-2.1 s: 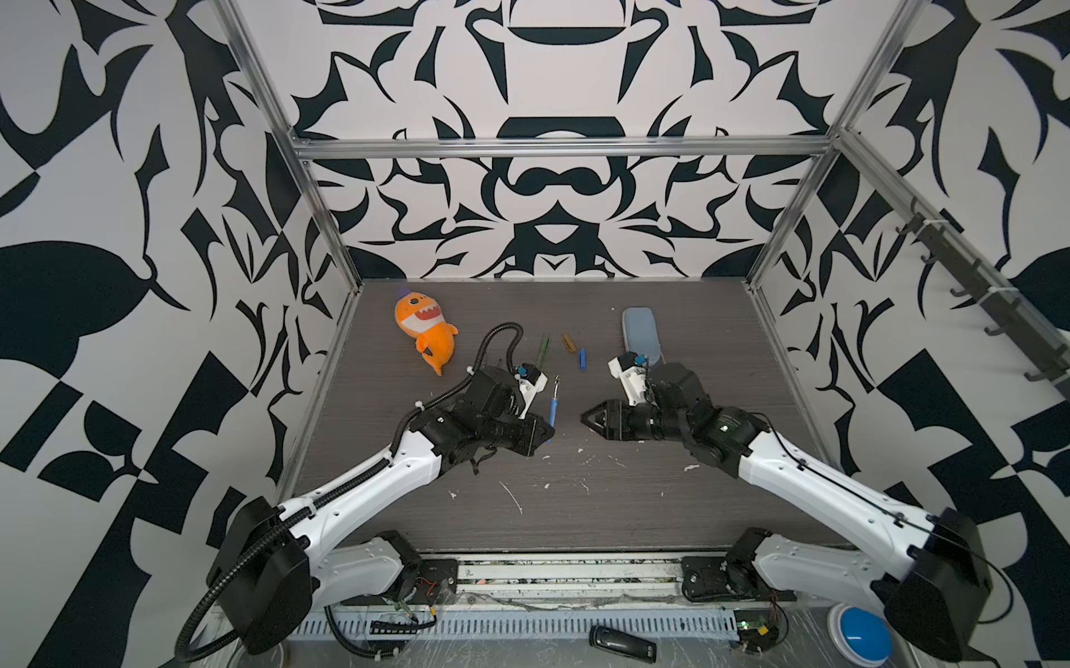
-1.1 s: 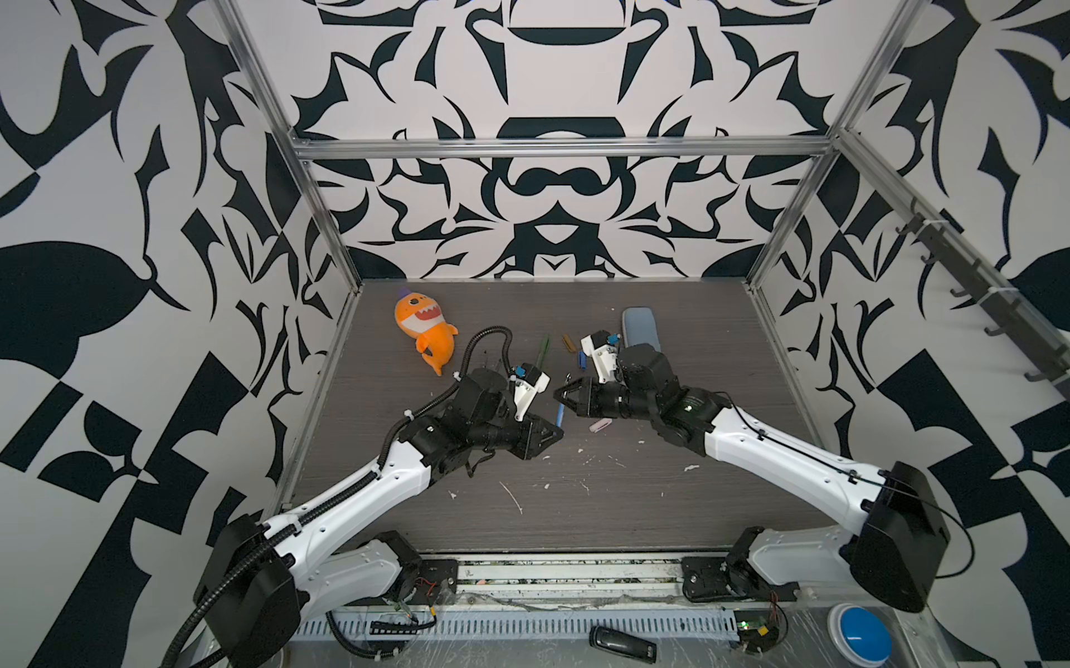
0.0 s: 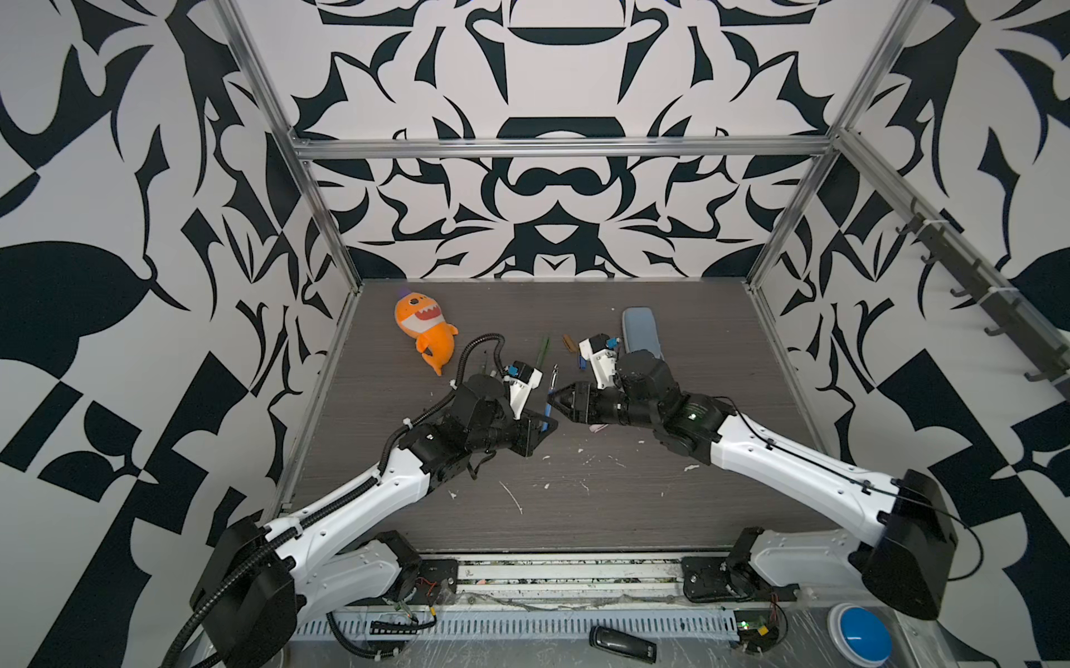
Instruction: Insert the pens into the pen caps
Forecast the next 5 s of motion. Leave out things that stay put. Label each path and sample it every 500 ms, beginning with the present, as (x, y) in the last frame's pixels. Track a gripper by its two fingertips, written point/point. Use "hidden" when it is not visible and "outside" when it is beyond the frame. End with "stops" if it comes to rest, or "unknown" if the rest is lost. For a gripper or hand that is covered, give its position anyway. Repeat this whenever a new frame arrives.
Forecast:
blue pen: (550, 397) (542, 324) (558, 332) (563, 337) (566, 341) (567, 341) stops
blue pen cap: (582, 357) (582, 357) (582, 357) (582, 357) (582, 357) (584, 358) (587, 360) (589, 361) (592, 362) (602, 359) (602, 342)
left gripper: (557, 423)/(552, 426) (547, 349)/(542, 354) (563, 358)/(558, 362) (570, 363)/(565, 366) (573, 366)/(568, 370) (575, 368)/(570, 371) stops
right gripper: (547, 396)/(550, 402) (594, 347)/(597, 354) (590, 358)/(599, 365) (575, 349)/(588, 352) (577, 349)/(590, 350) (580, 352)/(591, 353) (582, 355)/(593, 355) (584, 356)/(594, 356) (587, 356)/(596, 357) (595, 351)/(602, 356) (599, 329)/(604, 334)

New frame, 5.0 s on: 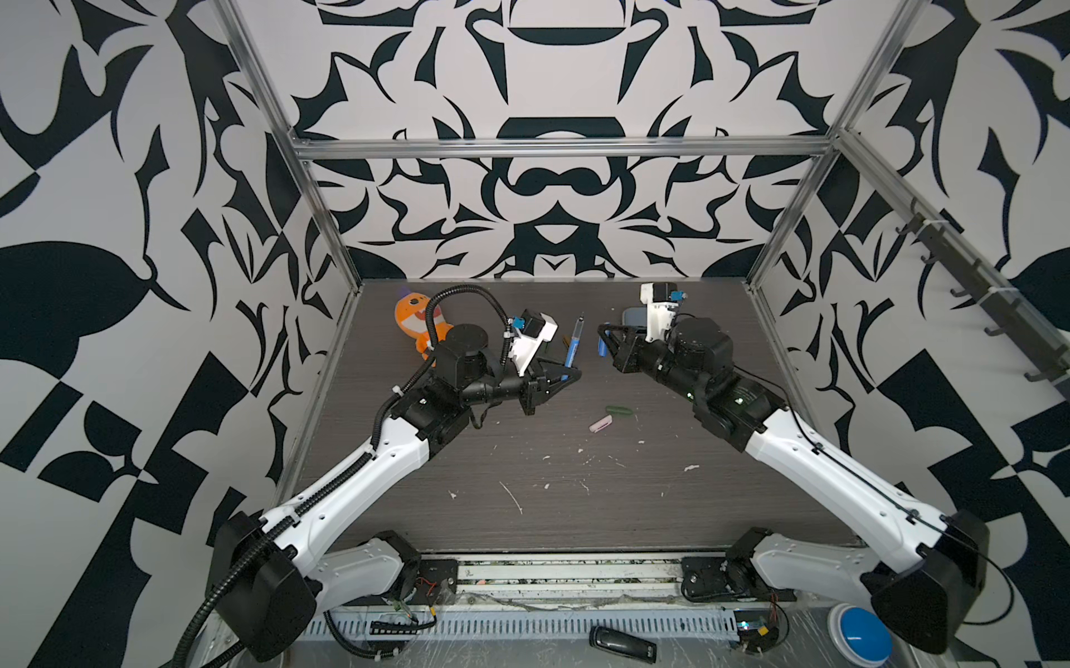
blue pen cap: (602, 342) (597, 316) (588, 305) (583, 299) (584, 301) (585, 304) (585, 312) (580, 321) (573, 325) (569, 319) (568, 316)
right gripper: (599, 329)/(604, 334) (594, 299)/(599, 304) (586, 288)/(591, 293) (582, 281)/(587, 286) (582, 282)/(587, 287) (583, 286)/(588, 291) (583, 294)/(588, 299) (577, 304)/(583, 307) (569, 322)/(573, 328) (572, 338)/(575, 345) (583, 330)/(586, 337)

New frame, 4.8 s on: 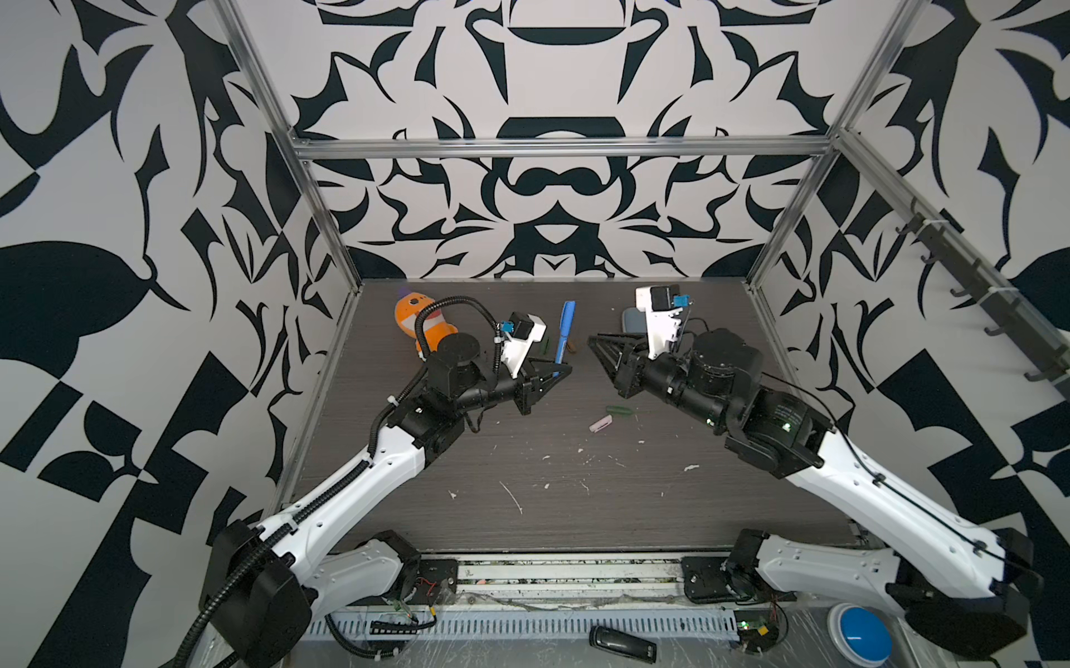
blue pen: (562, 344) (563, 345) (563, 346) (565, 348) (574, 348) (580, 349) (565, 363) (551, 366) (548, 354) (536, 334) (528, 352)
blue pen cap: (568, 316) (568, 317) (568, 319) (570, 321) (580, 322) (589, 324) (573, 338) (558, 341) (552, 331) (539, 316) (530, 336)
left gripper: (572, 367)/(567, 372) (572, 368)/(567, 373) (572, 369)/(567, 374) (571, 375)/(566, 380) (578, 374)/(573, 379) (584, 375)/(579, 380) (569, 392)/(564, 397) (556, 394)/(551, 399) (551, 380)/(545, 384) (538, 353)/(531, 355) (532, 365)/(523, 365)
right gripper: (588, 337)/(590, 344) (574, 320)/(578, 327) (560, 302)/(567, 311) (563, 304)/(568, 311) (575, 303)/(581, 310) (585, 310)/(591, 317) (584, 343)/(588, 350) (618, 358)/(621, 365) (634, 383)/(638, 389) (638, 392)/(642, 399) (643, 398)/(647, 404)

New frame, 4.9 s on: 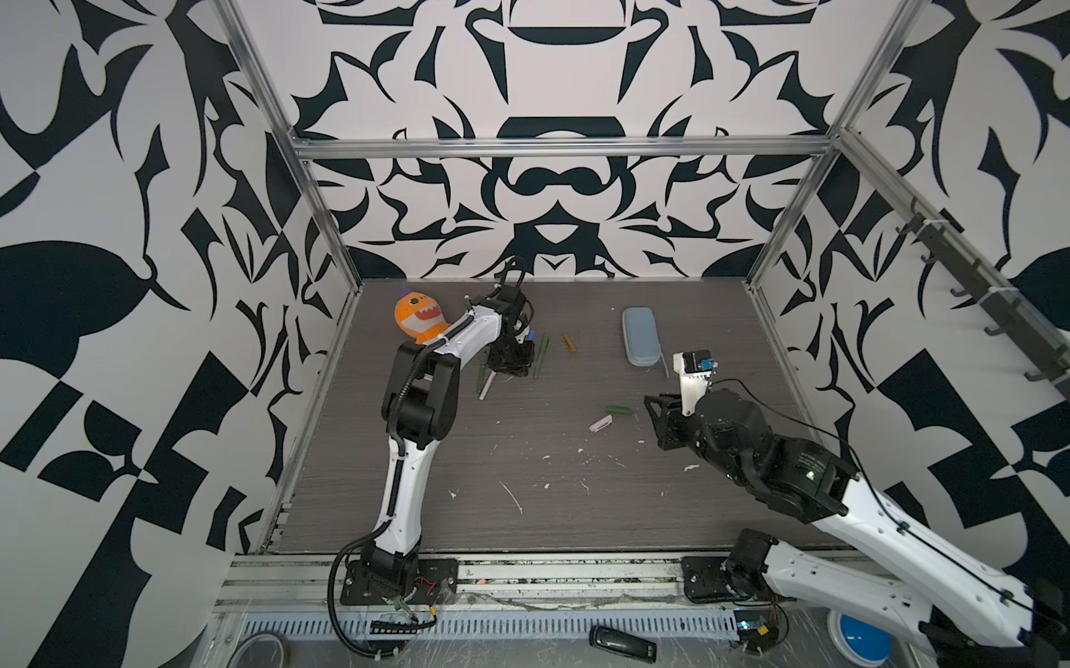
pink pen: (488, 381) (488, 381) (488, 381) (488, 381) (488, 381) (488, 381) (488, 381) (488, 381) (489, 381) (492, 391) (511, 419)
left gripper: (532, 364)/(523, 364) (533, 366)/(522, 366) (534, 368)/(521, 368) (535, 366)/(520, 366) (528, 358)/(512, 358) (500, 375)/(482, 375) (500, 376)/(483, 376) (499, 377)/(483, 377) (496, 380)/(486, 380) (497, 390)/(489, 390) (516, 419)/(508, 418)

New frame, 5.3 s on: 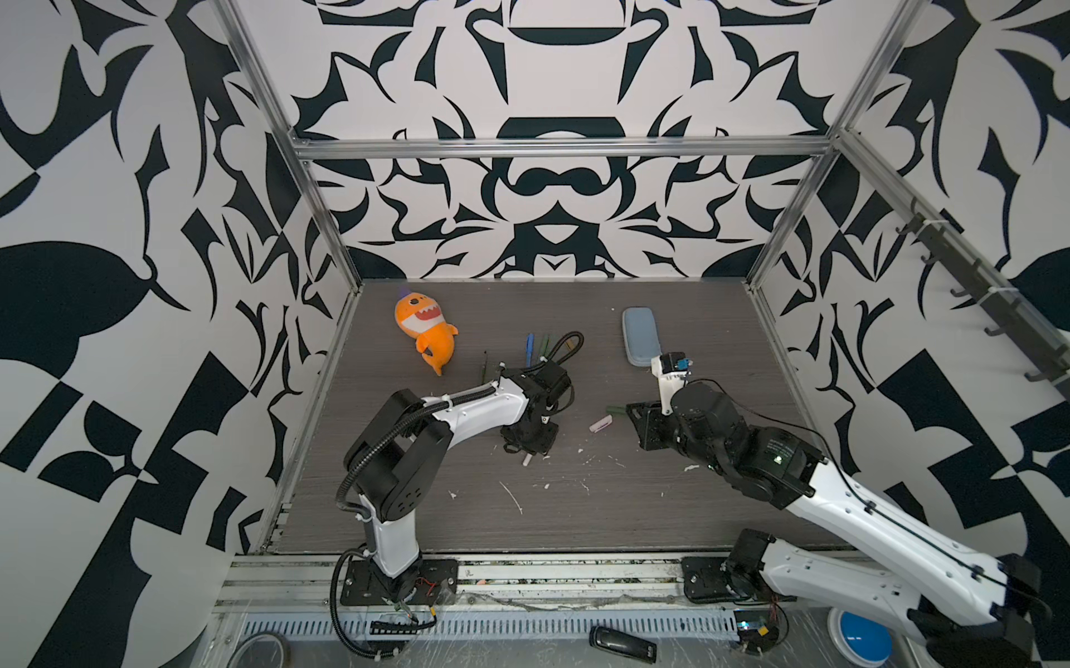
pink pen: (533, 446) (535, 447) (533, 446) (558, 420) (577, 407) (578, 410) (576, 414) (573, 414) (565, 389) (580, 338) (573, 341)
left gripper: (538, 448)/(530, 446) (537, 451)/(529, 449) (534, 457)/(525, 454) (555, 437)/(548, 440) (573, 429)/(568, 433) (576, 431)/(571, 434) (578, 435)/(573, 439) (578, 431)/(573, 434) (567, 409)/(560, 412) (583, 359)/(577, 364) (577, 366)/(572, 369)
right gripper: (625, 406)/(629, 412) (632, 409)/(635, 416) (632, 411)/(635, 417) (622, 414)/(625, 420) (585, 412)/(588, 419) (572, 402)/(575, 409) (567, 398)/(571, 405) (567, 397)/(570, 404) (592, 391)/(595, 397) (626, 397)/(631, 407) (607, 411)/(615, 419)

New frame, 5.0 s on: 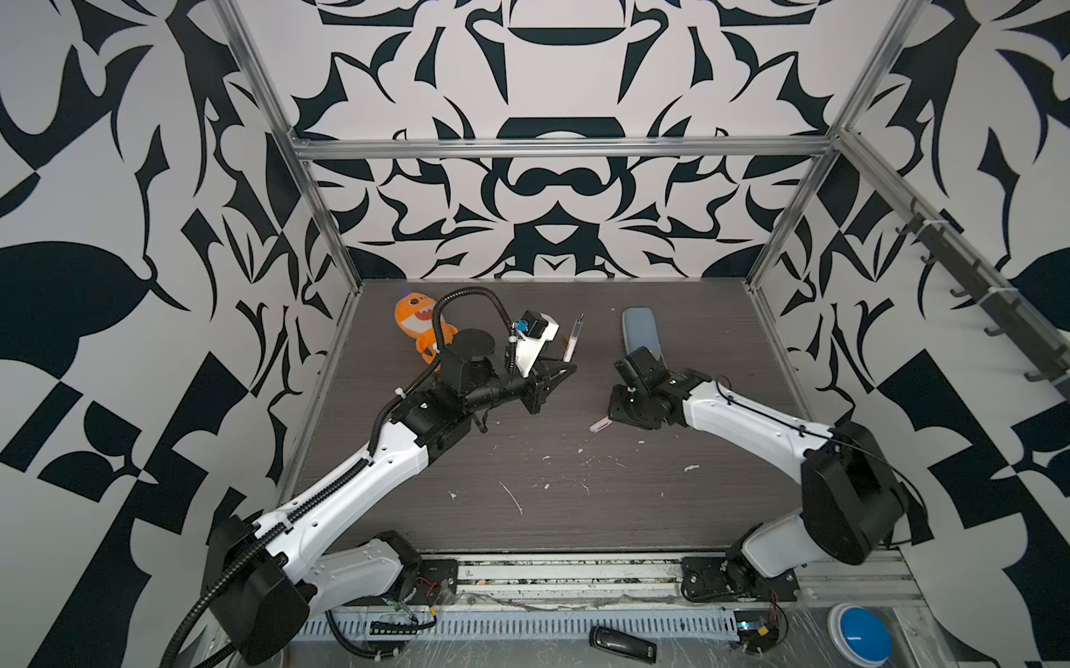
pink pen cap: (600, 424) (600, 424) (600, 432) (599, 436) (599, 436) (599, 436) (599, 436) (600, 436) (602, 436) (607, 407) (613, 372)
right gripper: (609, 411)/(615, 419) (592, 416)/(605, 421) (590, 425)/(605, 428) (592, 427)/(605, 429) (594, 426)/(605, 428) (594, 430)/(605, 431) (596, 431)/(606, 431) (596, 430)/(606, 431) (597, 429)/(607, 431) (602, 400)/(611, 403) (609, 364)/(616, 368)

